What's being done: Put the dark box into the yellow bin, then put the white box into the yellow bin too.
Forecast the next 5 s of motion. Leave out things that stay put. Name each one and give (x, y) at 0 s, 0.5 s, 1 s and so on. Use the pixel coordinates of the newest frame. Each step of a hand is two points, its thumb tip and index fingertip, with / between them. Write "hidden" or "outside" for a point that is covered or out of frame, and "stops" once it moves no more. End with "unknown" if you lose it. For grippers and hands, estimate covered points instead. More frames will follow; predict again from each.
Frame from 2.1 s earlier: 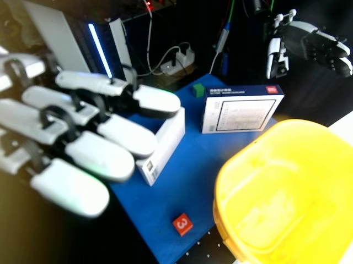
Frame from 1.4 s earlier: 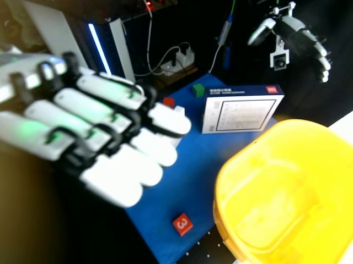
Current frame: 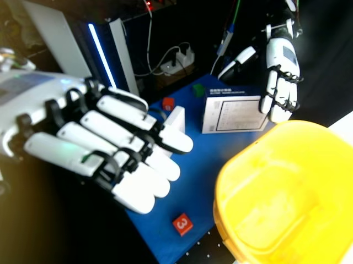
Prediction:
dark blue and white calculator box: (242, 109) (239, 109) (230, 106) (230, 102) (242, 76) (283, 44) (316, 48) (320, 51) (308, 57) (305, 108) (287, 192)
left robot hand: (147, 107)/(192, 146) (149, 108)/(194, 147) (151, 109)/(197, 148) (152, 109)/(197, 149) (157, 112)/(202, 153) (165, 110)/(213, 153) (177, 112)/(225, 154) (188, 109)/(239, 146) (196, 101)/(249, 132) (198, 93)/(252, 119) (196, 88)/(251, 114)
right robot hand: (219, 78)/(263, 112) (217, 78)/(259, 112) (232, 80)/(233, 107) (232, 76)/(234, 101) (245, 43)/(247, 67) (287, 5)/(302, 30) outside outside (325, 38)/(352, 52) (318, 47)/(352, 57) (314, 51)/(352, 59)

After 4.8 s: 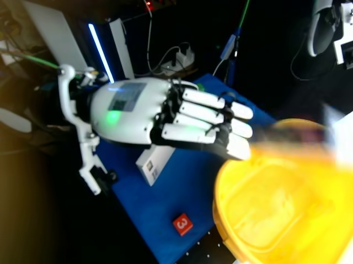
dark blue and white calculator box: (305, 147) (279, 210) stops
white box: (161, 146) (161, 146) (161, 146) (161, 146) (161, 146) (161, 146) (161, 148) (171, 137) (186, 120) (203, 101) (220, 93)
left robot hand: (197, 89)/(252, 115) (189, 88)/(243, 115) (169, 92)/(217, 120) (156, 92)/(204, 116) (155, 112)/(202, 124) (154, 127)/(188, 135) (155, 134)/(178, 142) (165, 122)/(185, 131) (178, 104)/(199, 112) (193, 83)/(216, 88) (207, 70)/(232, 76)
right robot hand: (313, 55)/(352, 61) (312, 54)/(352, 61) (304, 66)/(352, 72) (298, 75)/(352, 83) (297, 75)/(352, 85) (294, 76)/(352, 89) (290, 80)/(352, 95) (287, 87)/(352, 102) (283, 95)/(352, 107) (278, 98)/(351, 104) (277, 89)/(352, 90)

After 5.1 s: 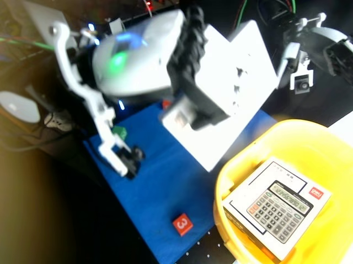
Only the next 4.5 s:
white box: (221, 96) (240, 93) (247, 140) (269, 185) (288, 157) (287, 182) (302, 189) stops
left robot hand: (208, 73)/(233, 78) (225, 65)/(257, 73) (229, 118)/(266, 134) (251, 164)/(296, 183) (285, 114)/(338, 120) (286, 96)/(352, 67) (266, 80)/(352, 48) (244, 71)/(352, 40) (216, 65)/(339, 30) (176, 50)/(282, 4)
right robot hand: (277, 87)/(352, 88) (271, 76)/(352, 72) outside outside outside outside outside outside outside (279, 61)/(352, 52)

